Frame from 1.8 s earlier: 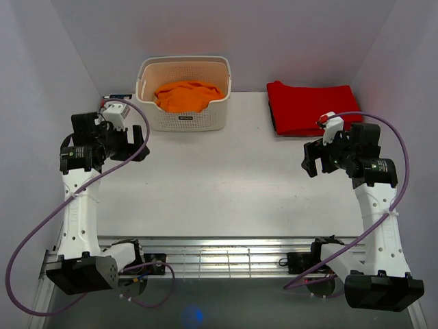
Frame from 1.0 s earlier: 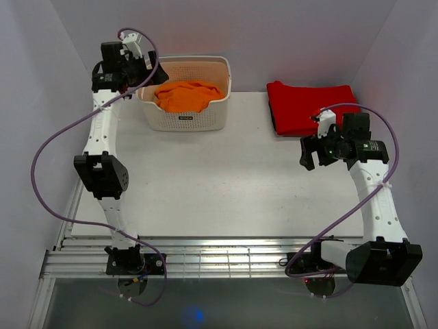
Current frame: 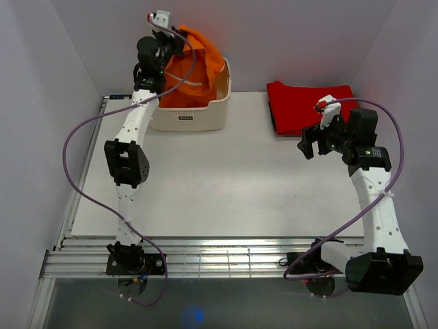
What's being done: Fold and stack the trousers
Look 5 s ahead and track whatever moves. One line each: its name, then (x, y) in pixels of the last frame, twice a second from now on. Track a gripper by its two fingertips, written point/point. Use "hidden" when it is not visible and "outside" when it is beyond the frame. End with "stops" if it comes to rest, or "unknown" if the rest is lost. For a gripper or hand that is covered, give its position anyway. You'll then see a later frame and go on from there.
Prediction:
orange trousers: (192, 71) (190, 59) (188, 50) (189, 62) (192, 73) (220, 70) (234, 133) (229, 182) (224, 192) stops
robot's left gripper: (186, 31)/(186, 31) outside outside outside (144, 26)/(144, 26) (119, 32)/(119, 32) (162, 103)/(162, 103) (148, 158)/(148, 158) (112, 142)/(130, 151) (124, 191)/(138, 192) (128, 202)/(140, 198)
robot's right gripper: (298, 145)/(318, 134) (240, 120)/(257, 103) (185, 105)/(200, 88) (173, 67)/(195, 57) (223, 17)/(250, 14) outside (296, 96)/(308, 91) (270, 189)/(272, 180) (277, 202)/(280, 179) (299, 165)/(309, 147) (307, 178)/(320, 166)

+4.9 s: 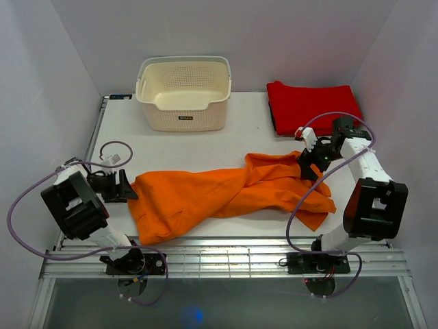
orange trousers: (226, 194) (228, 192) (230, 190) (231, 188) (232, 188) (235, 188) (239, 190) (231, 183) (223, 177) (225, 180) (225, 180)
robot's left gripper: (127, 200)/(138, 197) (139, 197)/(143, 195) (129, 161)/(129, 161) (106, 174)/(122, 173) (121, 196)/(131, 192) (123, 178)/(123, 178) (93, 169)/(93, 169) (67, 167)/(67, 167) (101, 135)/(101, 135) (88, 138)/(103, 130) (109, 177)/(125, 179)
robot's right gripper: (302, 177)/(312, 163) (311, 179)/(324, 170) (346, 167)/(346, 166) (341, 177)/(341, 177) (344, 178)/(344, 177) (350, 178)/(351, 177) (356, 178)/(356, 177) (363, 192)/(363, 192) (339, 153)/(339, 152) (341, 159)/(354, 147) (320, 220)/(328, 204)

